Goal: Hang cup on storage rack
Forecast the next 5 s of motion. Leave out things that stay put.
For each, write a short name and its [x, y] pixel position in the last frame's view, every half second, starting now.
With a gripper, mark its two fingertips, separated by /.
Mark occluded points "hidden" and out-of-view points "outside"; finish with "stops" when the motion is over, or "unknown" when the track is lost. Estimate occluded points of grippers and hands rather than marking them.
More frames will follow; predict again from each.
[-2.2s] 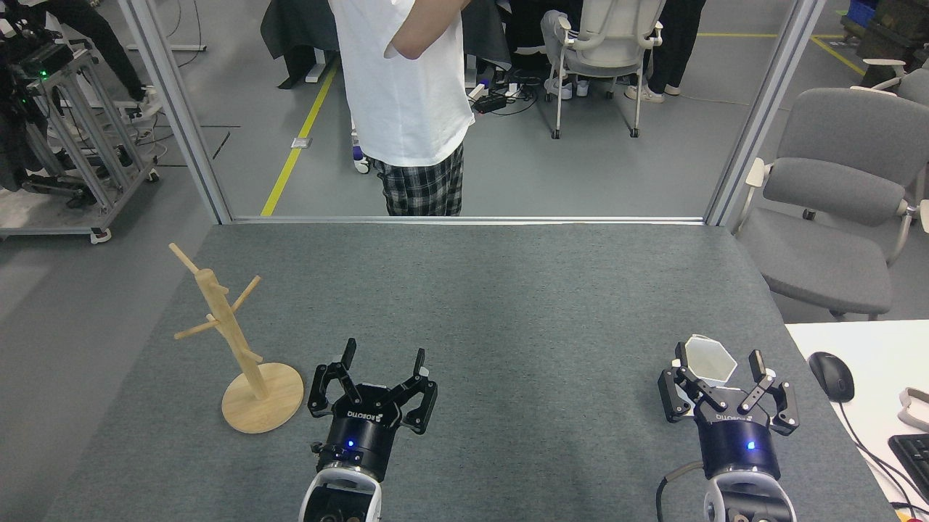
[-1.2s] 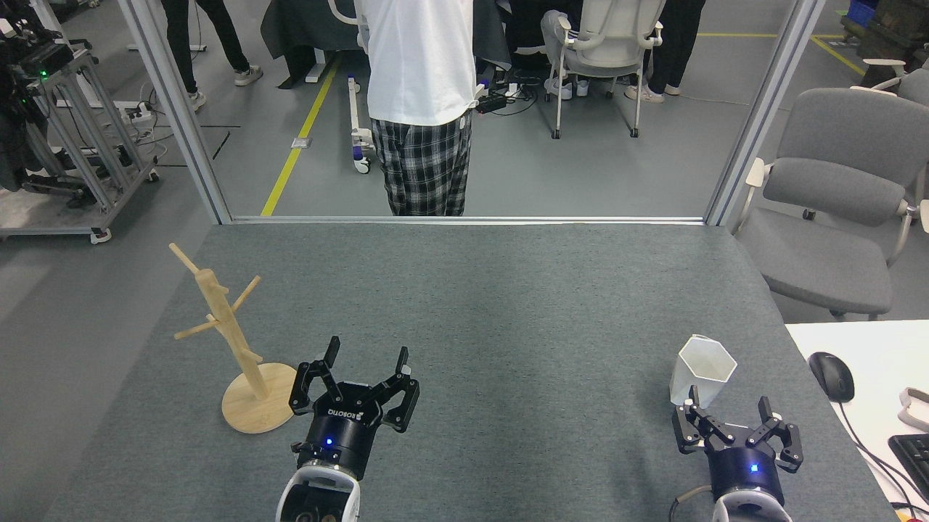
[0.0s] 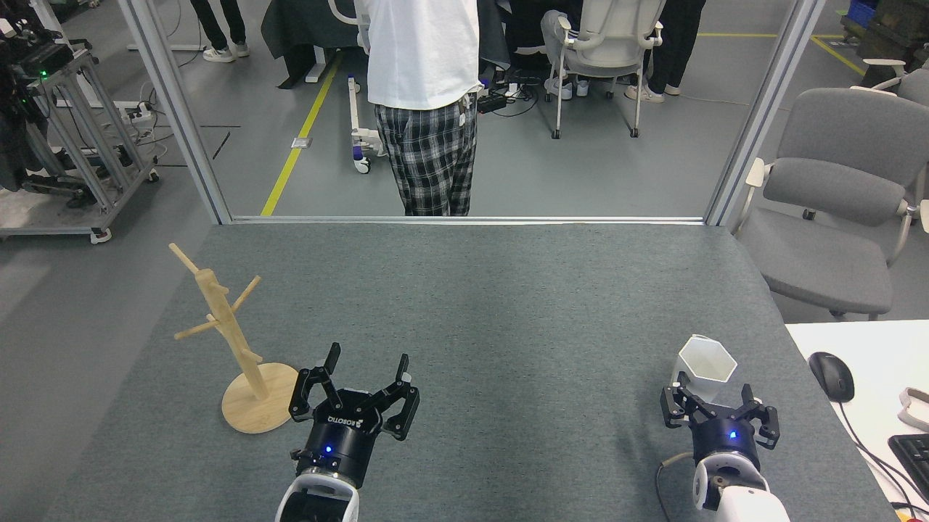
white hexagonal cup: [701, 371] [703, 369] [702, 367] [694, 359] [710, 292] [684, 243] [658, 245] [625, 242] [583, 257] [561, 271] [545, 275]
robot's left gripper: [343, 343]/[405, 354] [342, 345]/[404, 355] [343, 345]/[405, 355] [345, 341]/[407, 352] [373, 348]/[434, 366] [445, 331]/[502, 364] [494, 298]/[548, 338] [536, 312]/[585, 360] [524, 283]/[572, 327] [530, 265]/[577, 310] [527, 281]/[569, 327]
robot's right gripper: [745, 390]/[686, 379] [738, 373]/[681, 363] [728, 364]/[685, 356] [695, 353]/[690, 353] [710, 286]/[704, 286] [682, 234]/[677, 234] [655, 242]/[653, 242] [621, 234]/[620, 234] [585, 248]/[583, 248] [556, 270]/[554, 270] [545, 267]/[544, 267]

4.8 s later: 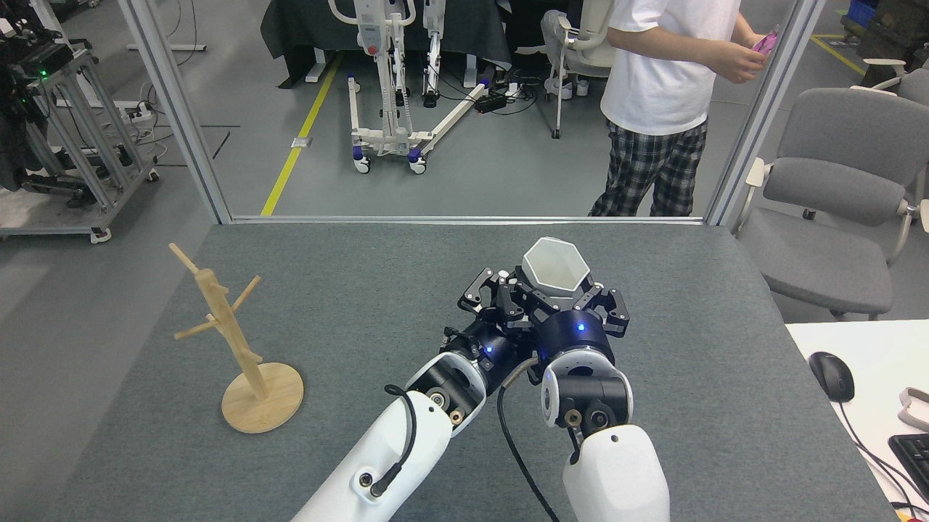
white hexagonal cup: [555, 276] [534, 274] [531, 281] [532, 286] [536, 289] [538, 292] [531, 299] [514, 285] [420, 201] [251, 115] [72, 165]
robot's left gripper: [531, 272]/[577, 318] [517, 278]/[560, 323] [516, 277]/[558, 322] [529, 284]/[553, 308] [540, 300]/[540, 300] [545, 293]/[545, 293] [540, 305]/[540, 305] [527, 295]/[527, 295] [432, 207]/[432, 207] [272, 122]/[272, 122] [113, 158]/[113, 158]
robot's right gripper: [553, 270]/[552, 270] [534, 273]/[533, 273] [530, 284]/[528, 283] [533, 288]/[532, 288] [566, 304]/[503, 291] [573, 286]/[510, 271] [602, 241]/[536, 219] [735, 286]/[674, 254] [782, 320]/[717, 304] [758, 342]/[695, 335] [746, 358]/[682, 352]

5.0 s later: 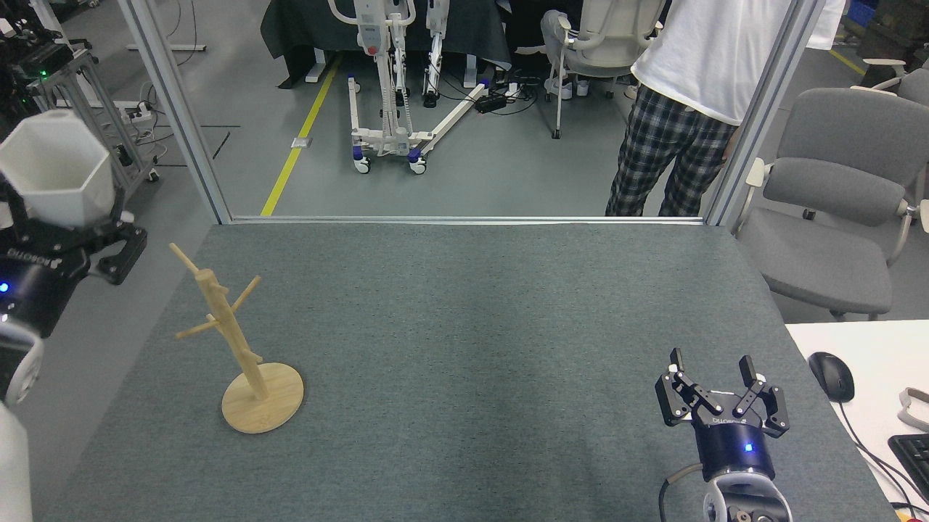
white hexagonal cup: [57, 170] [25, 299] [120, 346] [147, 358] [161, 369] [172, 367] [193, 362] [203, 364] [209, 363] stops
robot's left gripper: [103, 169]/[103, 169] [58, 291]/[58, 291] [146, 342]/[146, 342] [170, 354]/[170, 354] [178, 367]/[178, 367] [188, 363]/[188, 363] [205, 358]/[205, 358] [182, 358]/[236, 379] [175, 357]/[240, 379] [176, 382]/[240, 401] [184, 427]/[247, 448]
robot's right gripper: [744, 359]/[681, 353] [738, 363]/[674, 357] [739, 364]/[675, 358] [738, 365]/[674, 359] [736, 364]/[672, 358] [736, 364]/[672, 358] [736, 363]/[672, 358] [736, 364]/[672, 358] [736, 366]/[672, 360] [720, 367]/[658, 359] [712, 352]/[650, 346]

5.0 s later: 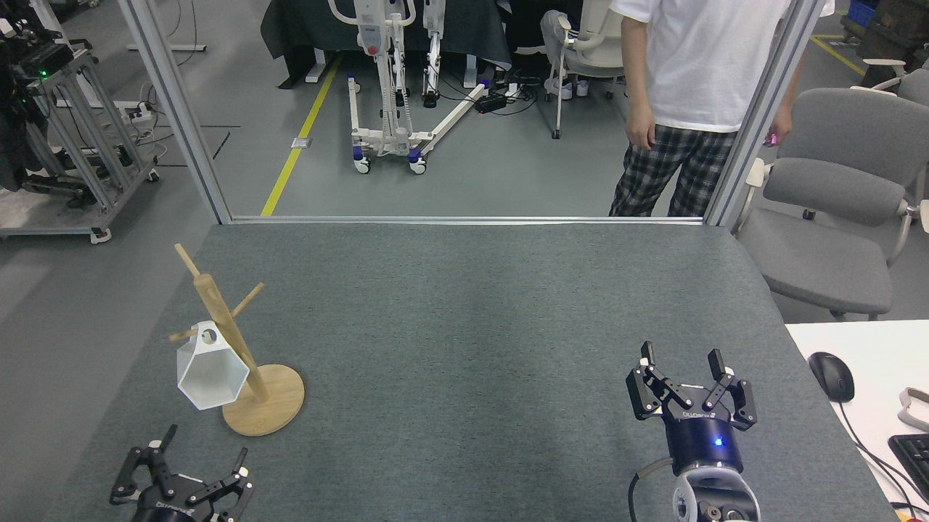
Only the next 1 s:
robot's left gripper: [185, 427]/[248, 448] [363, 391]/[420, 421] [410, 330]/[465, 356]
robot's right gripper: [712, 352]/[650, 346] [693, 351]/[630, 347] [705, 354]/[641, 346]

